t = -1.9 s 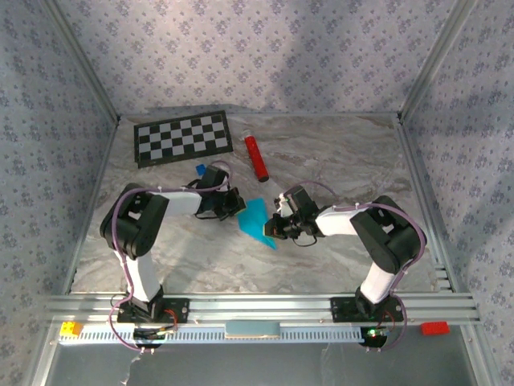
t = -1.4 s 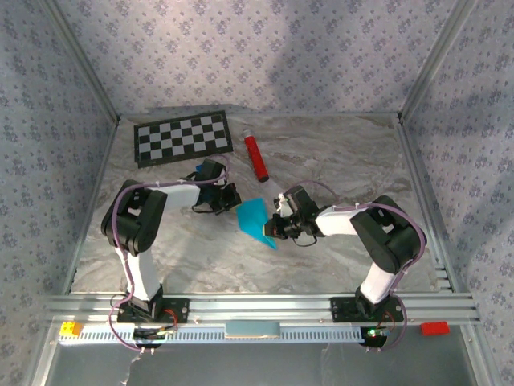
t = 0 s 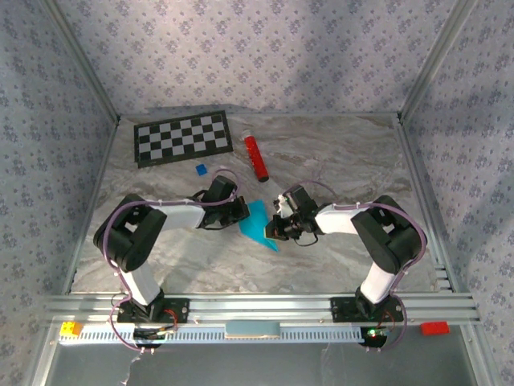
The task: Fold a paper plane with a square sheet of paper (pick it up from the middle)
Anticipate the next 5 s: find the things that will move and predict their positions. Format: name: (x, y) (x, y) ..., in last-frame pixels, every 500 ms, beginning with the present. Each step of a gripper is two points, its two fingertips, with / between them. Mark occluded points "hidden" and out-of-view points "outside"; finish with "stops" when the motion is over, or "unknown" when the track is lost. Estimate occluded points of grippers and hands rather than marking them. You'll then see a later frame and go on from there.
robot's right gripper: (267, 236)/(267, 236) (267, 236)/(267, 236) (262, 233)/(262, 233) (263, 235)/(263, 235) (275, 247)/(276, 247) (285, 252)/(285, 252) (284, 246)/(290, 247) stops

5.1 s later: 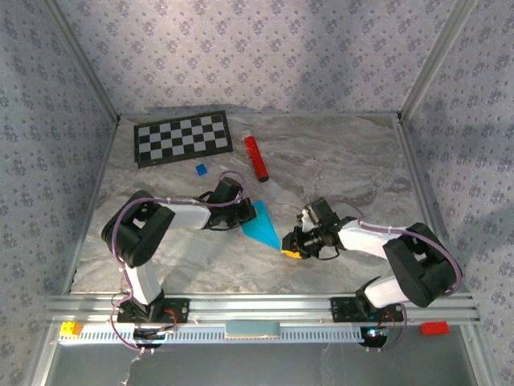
turquoise folded paper: (259, 224) (259, 224) (259, 224) (259, 224) (259, 224) (259, 224) (259, 224) (259, 224) (259, 224) (261, 224) (285, 202)
robot's left gripper: (256, 214)/(256, 214) (256, 214)/(256, 214) (256, 214)/(256, 214) (256, 214)/(256, 214) (256, 214)/(256, 214) (256, 214)/(256, 214) (256, 214)/(256, 214) (256, 214)/(256, 214) (256, 214)/(256, 214) (254, 214)/(257, 212) (241, 201)/(252, 196)
robot's right gripper: (282, 249)/(287, 252) (281, 247)/(285, 249) (274, 235)/(275, 236) (278, 246)/(279, 246) (283, 251)/(287, 253) (281, 248)/(285, 251) (279, 246)/(284, 249) (277, 243)/(281, 245) (275, 240)/(278, 242) (278, 237)/(278, 237) (298, 223)/(298, 223)

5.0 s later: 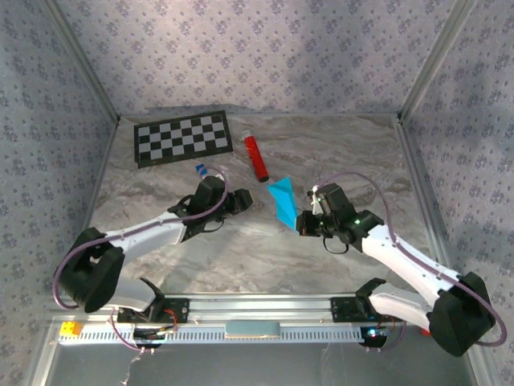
turquoise folded paper: (285, 202) (311, 195) (292, 211) (272, 220) (271, 223) (271, 223) (269, 223) (270, 222) (271, 225) (274, 230) (275, 232)
robot's left gripper: (240, 201)/(252, 196) (224, 202)/(237, 194) (202, 207)/(215, 198) (188, 216)/(199, 205) (207, 214)/(218, 206) (227, 213)/(236, 207) (251, 208)/(254, 206) (264, 212)/(265, 211) (266, 216)/(266, 216) (269, 221)/(269, 221) (270, 223)/(270, 223)
robot's right gripper: (299, 223)/(299, 223) (325, 220)/(325, 220) (301, 233)/(301, 233) (270, 250)/(276, 244) (278, 231)/(282, 231) (274, 238)/(275, 239) (269, 238)/(272, 239) (267, 236)/(269, 237) (277, 222)/(284, 227) (290, 223)/(297, 229) (286, 226)/(293, 232)

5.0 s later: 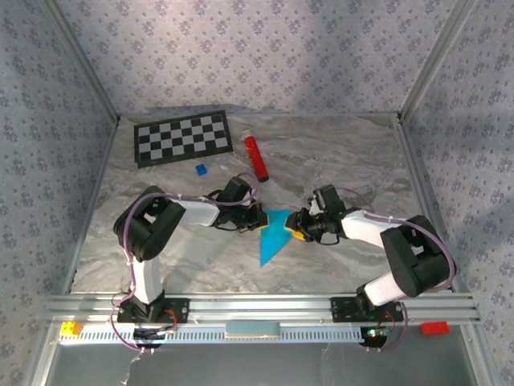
turquoise folded paper: (275, 232) (275, 232) (275, 232) (274, 232) (274, 232) (274, 230) (273, 227) (273, 223) stops
robot's left gripper: (270, 223)/(270, 223) (270, 223)/(270, 223) (270, 223)/(270, 223) (270, 223)/(270, 223) (270, 223)/(270, 223) (270, 223)/(270, 223) (267, 221)/(271, 219) (268, 222)/(273, 223) (266, 238)/(275, 243) (263, 239)/(271, 244) (265, 240)/(267, 242)
robot's right gripper: (286, 226)/(293, 232) (286, 227)/(293, 232) (286, 228)/(293, 233) (282, 225)/(289, 229) (282, 222)/(287, 226) (282, 222)/(285, 225) (284, 223)/(284, 223) (285, 218)/(285, 218) stops

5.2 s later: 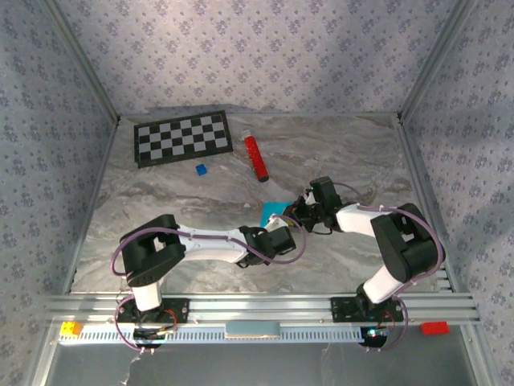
robot's left gripper: (265, 240)/(267, 241) (267, 241)/(268, 241) (268, 242)/(270, 243) (275, 238)/(275, 238) stops
robot's right gripper: (283, 215)/(283, 216) (290, 214)/(293, 217) (300, 215)/(304, 219) (304, 207)/(307, 209) (300, 214)/(302, 216) (284, 225)/(285, 225) (278, 221)/(278, 221) stops

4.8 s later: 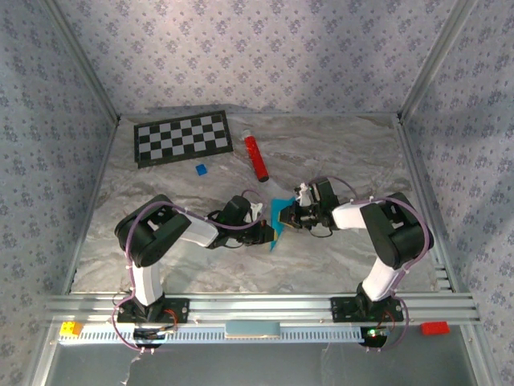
robot's left gripper: (278, 237)/(278, 237) (278, 237)/(278, 237) (277, 237)/(278, 237) (275, 242)/(276, 242) (274, 244)/(274, 244) (273, 246)/(273, 246) (271, 249)/(271, 249) (267, 253)/(268, 253) (265, 248)/(266, 248) (283, 233)/(283, 233) (283, 236)/(283, 236)

